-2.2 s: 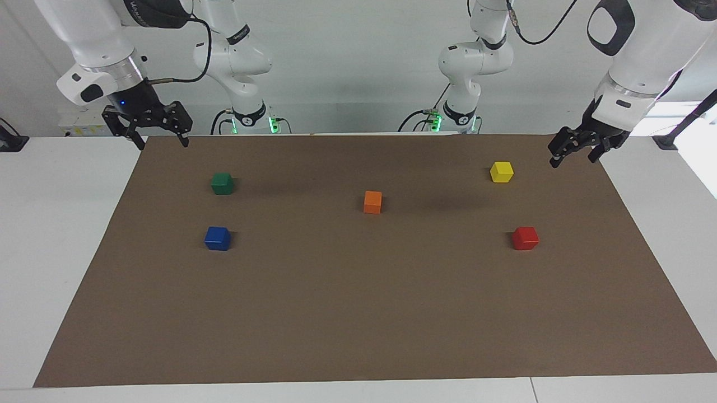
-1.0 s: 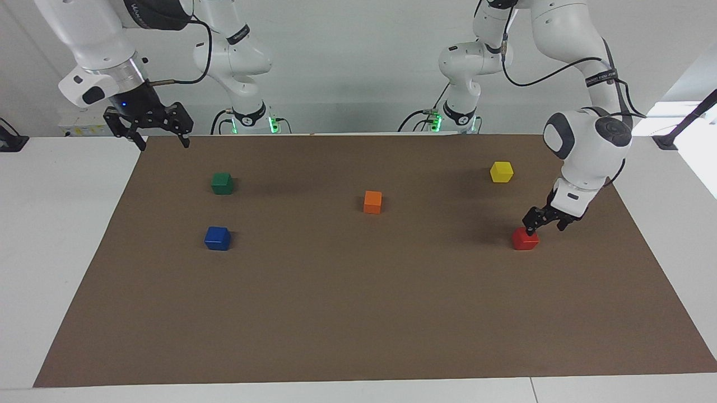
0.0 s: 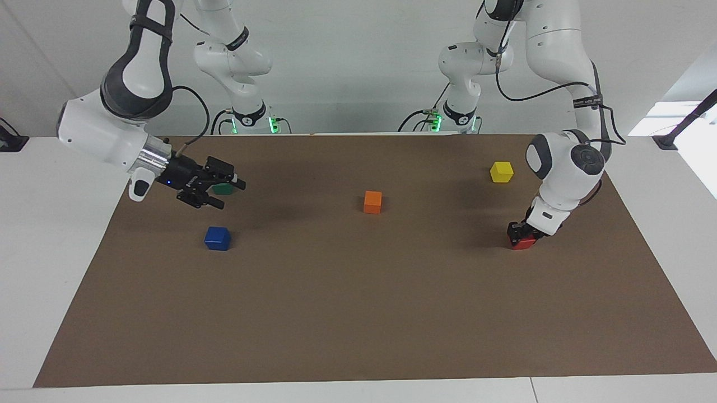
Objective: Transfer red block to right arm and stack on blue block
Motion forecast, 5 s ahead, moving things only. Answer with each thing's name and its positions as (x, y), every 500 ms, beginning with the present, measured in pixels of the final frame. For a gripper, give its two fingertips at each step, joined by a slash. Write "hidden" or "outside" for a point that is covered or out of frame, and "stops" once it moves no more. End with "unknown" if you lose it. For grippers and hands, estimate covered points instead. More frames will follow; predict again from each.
red block: (523, 238) (507, 216) (453, 166) (388, 145) (356, 142) (353, 138) (350, 134) (350, 135) (352, 137) stops
robot's left gripper: (514, 244)/(531, 242) (507, 225)/(520, 217) (453, 177)/(460, 164) (390, 160)/(390, 144) (360, 157)/(360, 141) (356, 151)/(356, 136) (352, 147)/(353, 132) (352, 147)/(353, 131) (355, 149)/(356, 133) (356, 149)/(357, 134) (377, 153)/(376, 129)
robot's right gripper: (225, 206)/(245, 187) (271, 193)/(276, 169) (305, 177)/(294, 151) (340, 157)/(318, 134) (355, 146)/(328, 128) (358, 144)/(329, 127) (360, 147)/(330, 129) (364, 147)/(335, 130) (370, 140)/(349, 127) stops

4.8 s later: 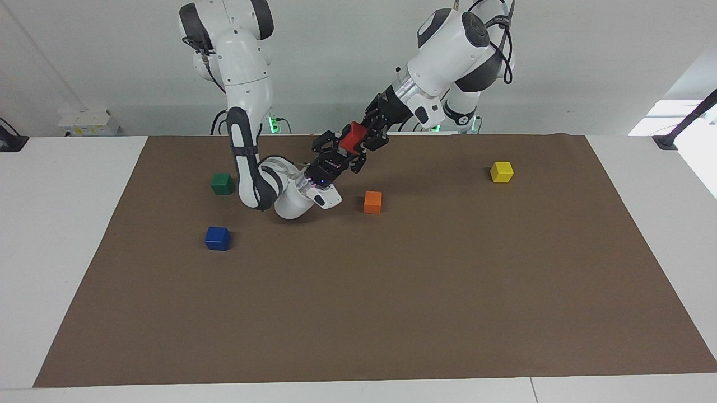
red block: (354, 138) (356, 140) (368, 148) (372, 156) (359, 166) (320, 182) (272, 186) (227, 192) (210, 209) (211, 225) (213, 228)
robot's left gripper: (357, 150)/(358, 133) (423, 163)/(421, 136) (527, 178)/(533, 157) (556, 168)/(583, 155) (559, 171)/(592, 162) (557, 163)/(591, 155) (552, 161)/(588, 156) (544, 161)/(581, 157) stops
robot's right gripper: (368, 138)/(351, 127) (370, 140)/(353, 129) (383, 151)/(369, 137) (386, 168)/(382, 148) (366, 175)/(372, 155) (322, 197)/(333, 181) (267, 193)/(285, 183) (215, 192)/(236, 190) (203, 207)/(222, 210) (204, 228)/(223, 230) (202, 231)/(221, 233)

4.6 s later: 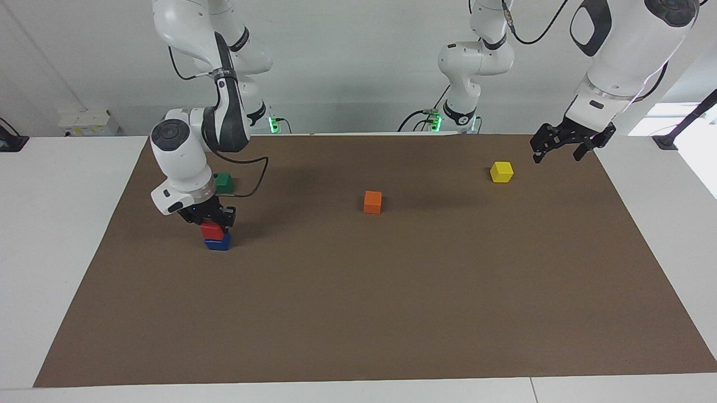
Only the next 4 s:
robot's right gripper: (206, 229)/(224, 231) (203, 231)/(222, 232) (210, 231)/(228, 231) (209, 232)/(227, 232) (205, 234)/(232, 234) (198, 228)/(229, 228) (173, 210)/(211, 203) (158, 167)/(197, 160) (147, 149)/(187, 145)

